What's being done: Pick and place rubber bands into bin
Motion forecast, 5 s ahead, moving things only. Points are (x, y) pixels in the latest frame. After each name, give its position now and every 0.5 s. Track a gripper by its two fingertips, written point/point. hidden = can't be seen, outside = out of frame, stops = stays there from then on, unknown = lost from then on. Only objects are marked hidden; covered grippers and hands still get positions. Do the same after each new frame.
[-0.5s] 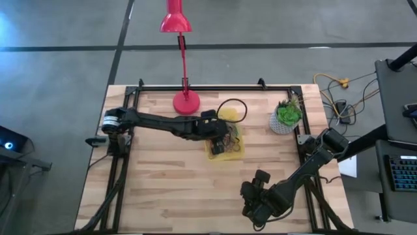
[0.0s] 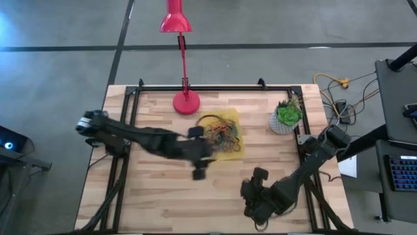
robot's left gripper: (216, 148)/(217, 156) (187, 144)/(188, 151) (181, 144)/(182, 150) (171, 130)/(173, 135) (171, 137)/(173, 142) (165, 125)/(167, 130) (166, 134)/(166, 140) (166, 138)/(165, 144) (167, 138)/(166, 145) stops
robot's right gripper: (242, 193)/(245, 184) (256, 152)/(259, 144) (271, 139)/(273, 131) (277, 128)/(281, 122) (277, 128)/(281, 122) (277, 128)/(280, 122) (275, 129)/(279, 123) (275, 129)/(279, 123) (275, 129)/(279, 123) (275, 130)/(279, 123) (261, 140)/(261, 132)

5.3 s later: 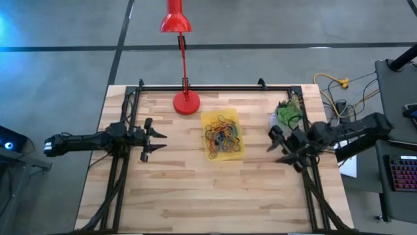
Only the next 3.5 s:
robot's right gripper: (275, 161)/(268, 152) (275, 148)/(270, 139) (272, 149)/(268, 140) (267, 146)/(265, 138) stops

